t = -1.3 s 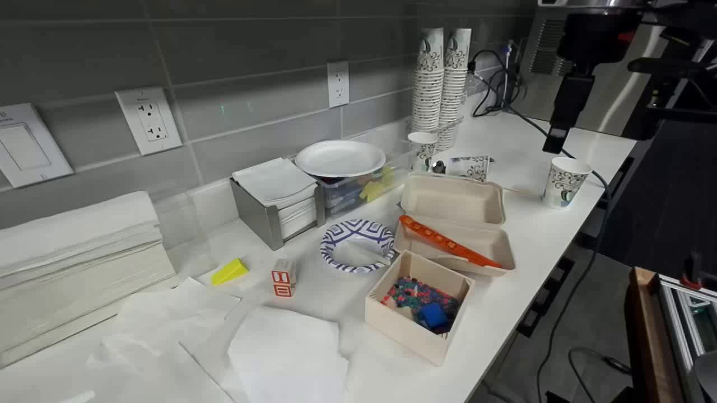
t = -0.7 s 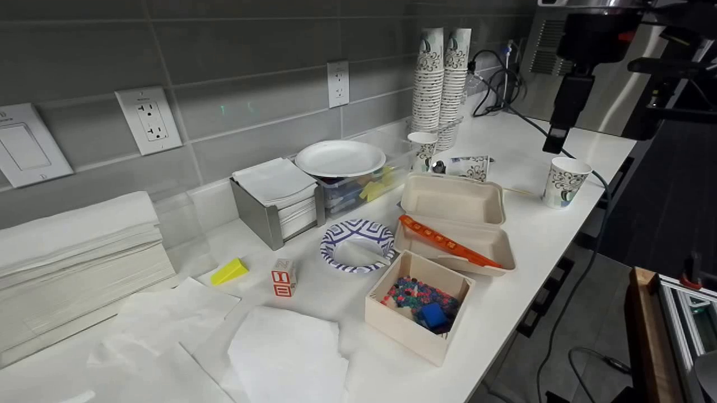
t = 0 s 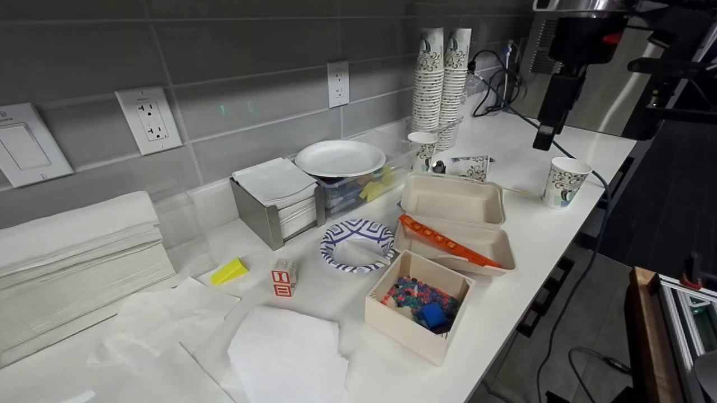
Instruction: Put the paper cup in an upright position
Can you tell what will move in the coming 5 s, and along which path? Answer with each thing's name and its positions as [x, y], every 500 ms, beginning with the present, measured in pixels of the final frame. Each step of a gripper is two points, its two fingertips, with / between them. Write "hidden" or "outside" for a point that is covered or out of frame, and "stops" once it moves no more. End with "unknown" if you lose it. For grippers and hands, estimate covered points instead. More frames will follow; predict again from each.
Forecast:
gripper: [552, 133]/[542, 149] [510, 144]/[487, 151] [498, 153]/[467, 155] [497, 156]/[464, 154] [496, 156]/[463, 153] [498, 159]/[467, 148] [491, 166]/[466, 151] [483, 169]/[462, 154] [475, 166]/[462, 155] [470, 159]/[462, 152] [464, 150]/[463, 149]

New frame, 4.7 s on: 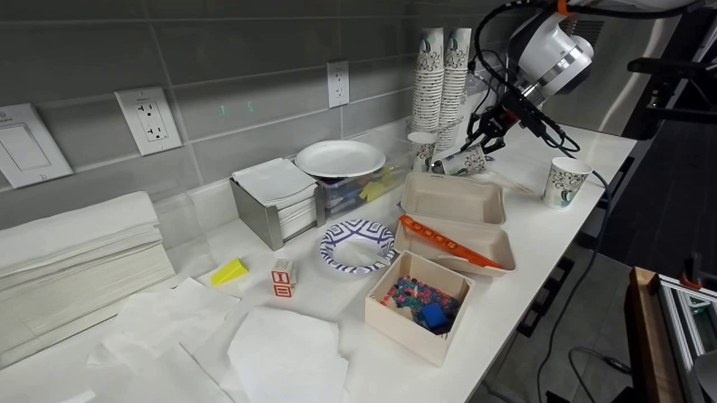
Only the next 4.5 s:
patterned paper cup: [464, 162] [466, 155] [468, 148] [471, 140] [475, 135] [472, 138] [468, 144] stops
gripper: [466, 155]/[463, 152] [464, 146]/[463, 145] [465, 144]/[464, 143] [460, 136]/[458, 136] [470, 132]/[469, 133] [466, 139]/[465, 140] [466, 142]/[463, 145] [488, 119]/[472, 128] [495, 114]/[469, 116] [511, 88]/[489, 84]

